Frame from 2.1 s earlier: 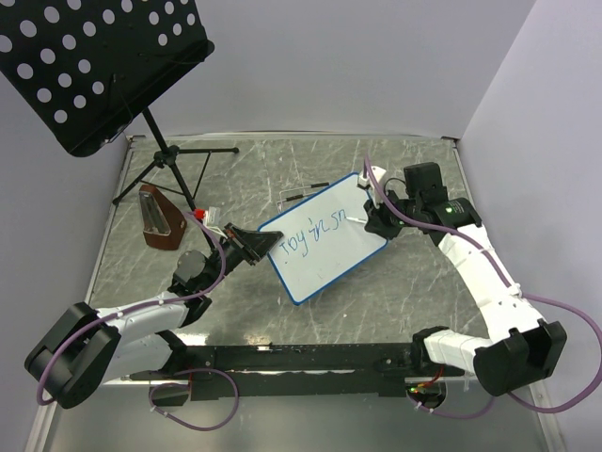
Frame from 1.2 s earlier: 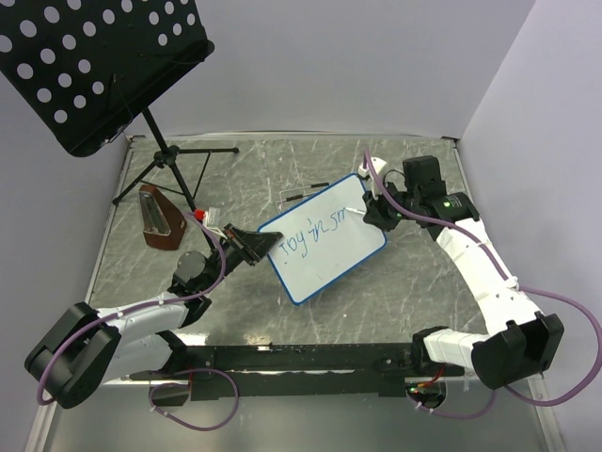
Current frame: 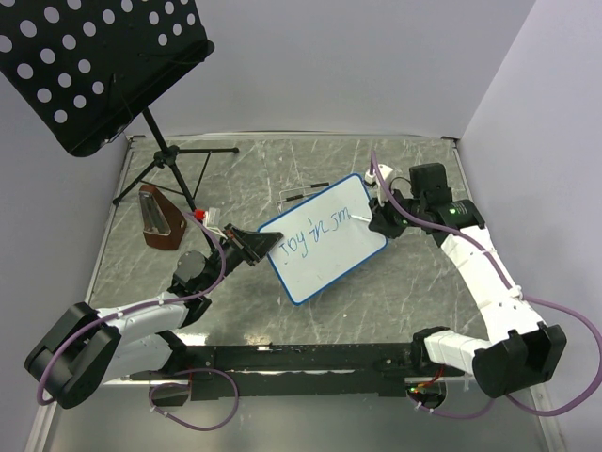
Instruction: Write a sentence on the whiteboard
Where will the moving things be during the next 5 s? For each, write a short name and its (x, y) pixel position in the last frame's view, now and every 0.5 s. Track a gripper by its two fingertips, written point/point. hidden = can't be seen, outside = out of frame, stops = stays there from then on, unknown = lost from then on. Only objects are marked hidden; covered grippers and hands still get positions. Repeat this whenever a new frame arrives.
white marker pen: (369, 220) (369, 216) (369, 211) (366, 214) (369, 216) (370, 216) (370, 210) (372, 214) (374, 212) (372, 198) (372, 204)
robot's right gripper: (370, 226)/(372, 224) (372, 217)/(374, 215) (370, 217)/(372, 215) (367, 220)/(369, 217) (369, 226)/(371, 224) (373, 222)/(375, 220) (371, 214)/(373, 212) (374, 223)/(376, 221) (376, 218)/(378, 216) (373, 204)/(375, 202) (374, 213)/(376, 211)

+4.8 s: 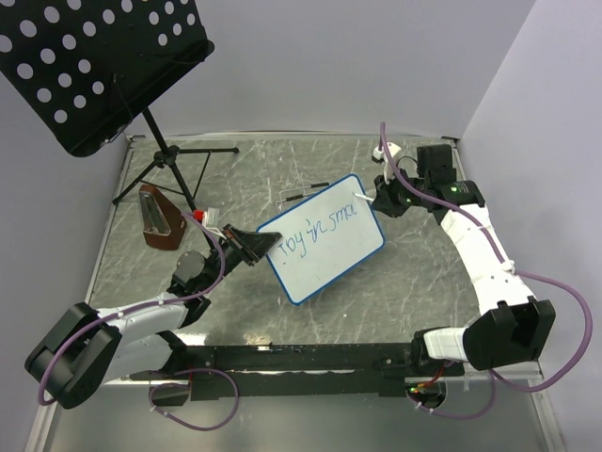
white marker pen: (372, 200) (373, 213) (374, 205) (375, 205) (376, 212) (375, 213) (373, 205) (357, 232) (349, 244) (347, 250) (344, 253)
robot's right gripper: (373, 206)/(375, 204) (375, 223)/(377, 221) (376, 211)/(378, 209) (375, 201)/(377, 200) (376, 215)/(378, 213) (381, 219)/(383, 217) (374, 212)/(375, 210) (358, 239)/(359, 237) (353, 250)/(353, 247) (351, 255)/(351, 252) (349, 258)/(349, 255)

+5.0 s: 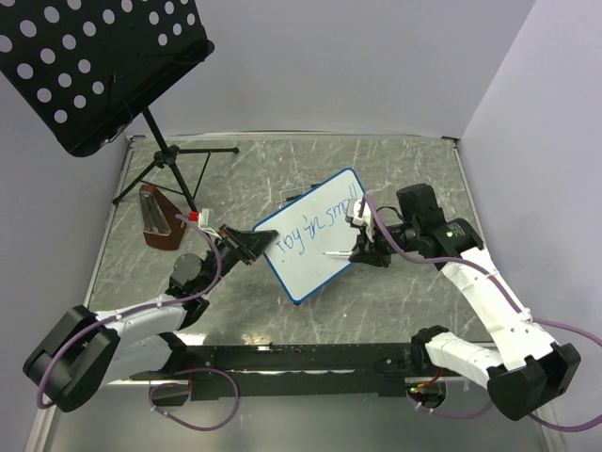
blue-framed whiteboard: (320, 234) (320, 231) (320, 229) (320, 229) (319, 229) (315, 225) stops
white marker pen: (344, 253) (347, 251) (348, 250) (343, 255) (333, 265) (326, 265) (323, 266) (323, 264) (323, 261) (324, 257) (322, 255)
robot's right gripper: (349, 258)/(350, 255) (350, 258)/(351, 255) (353, 253)/(354, 250) (350, 257)/(350, 254) (338, 268)/(338, 265) (330, 267)/(330, 264) (327, 270)/(327, 266) (326, 268)/(327, 264) (328, 265)/(328, 262) (329, 260)/(330, 257) (326, 257)/(327, 254)

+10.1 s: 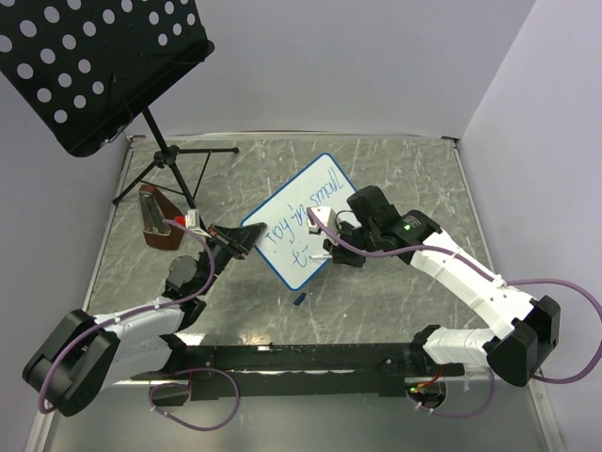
white marker pen: (329, 257) (331, 247) (330, 238) (328, 237) (329, 239) (329, 240) (329, 241) (329, 242) (330, 247) (327, 254) (324, 258)
robot's right gripper: (334, 260)/(335, 257) (335, 256)/(336, 253) (334, 239)/(335, 236) (331, 241)/(332, 238) (333, 243)/(334, 240) (332, 244)/(333, 241) (333, 246)/(334, 243) (333, 246)/(334, 243) (333, 252)/(333, 249) (330, 257)/(330, 254) (329, 258)/(329, 255)

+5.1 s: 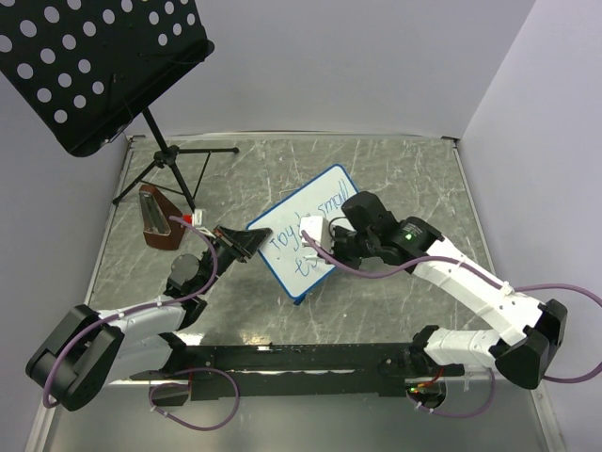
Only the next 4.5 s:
white marker pen: (324, 258) (321, 255) (323, 260) (325, 265) (327, 267) (325, 261) (326, 261) (330, 265) (337, 252) (338, 244)
robot's right gripper: (328, 259)/(328, 256) (324, 257)/(325, 254) (326, 261)/(326, 258) (331, 271)/(332, 268) (331, 270)/(331, 267) (327, 261)/(328, 257) (330, 260)/(330, 257) (335, 271)/(335, 268) (343, 244)/(344, 241) (343, 249)/(344, 246)

